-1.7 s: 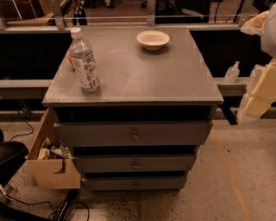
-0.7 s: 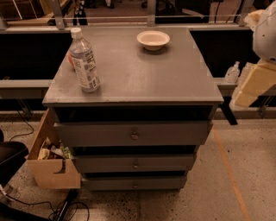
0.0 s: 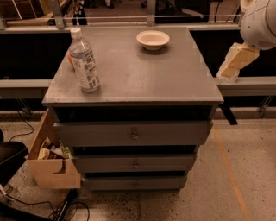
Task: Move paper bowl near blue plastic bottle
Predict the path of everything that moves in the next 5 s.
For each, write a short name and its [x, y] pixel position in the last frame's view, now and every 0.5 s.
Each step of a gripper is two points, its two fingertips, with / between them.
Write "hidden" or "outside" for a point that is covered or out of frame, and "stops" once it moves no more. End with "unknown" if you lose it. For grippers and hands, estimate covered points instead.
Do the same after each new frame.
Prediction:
robot gripper: [220, 79]/[242, 0] [207, 76]/[229, 0] [195, 72]/[217, 0] [184, 70]/[205, 2] [176, 72]/[194, 7] [169, 71]/[186, 10] [169, 67]/[184, 6] [170, 63]/[184, 3] [170, 60]/[185, 3] [170, 57]/[185, 3] [167, 55]/[182, 3]

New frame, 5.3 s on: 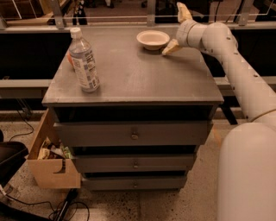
white paper bowl: [153, 40] [153, 40] [153, 40] [151, 37] [155, 25] [157, 23] [157, 22] [157, 13] [163, 3] [158, 6] [149, 12]
robot gripper: [163, 54]/[178, 3] [161, 52]/[175, 5] [159, 50]/[169, 10] [159, 41]/[163, 22] [158, 34]/[159, 29] [157, 34]/[159, 30] [157, 33]/[159, 28] [159, 24]/[161, 20] [165, 15]/[166, 9] [161, 13]/[163, 8] [157, 16]/[158, 11]

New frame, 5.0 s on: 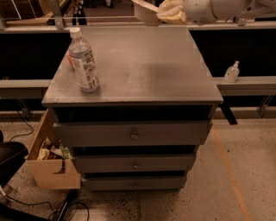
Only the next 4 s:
white paper bowl: [149, 12] [145, 35] [143, 47] [141, 50] [141, 64] [135, 75] [120, 76] stops
robot gripper: [157, 16]/[158, 11] [154, 38]/[154, 33] [151, 48]/[151, 44] [148, 52]/[149, 47] [146, 67]/[147, 62] [140, 80]/[140, 74] [125, 85]/[126, 79] stops

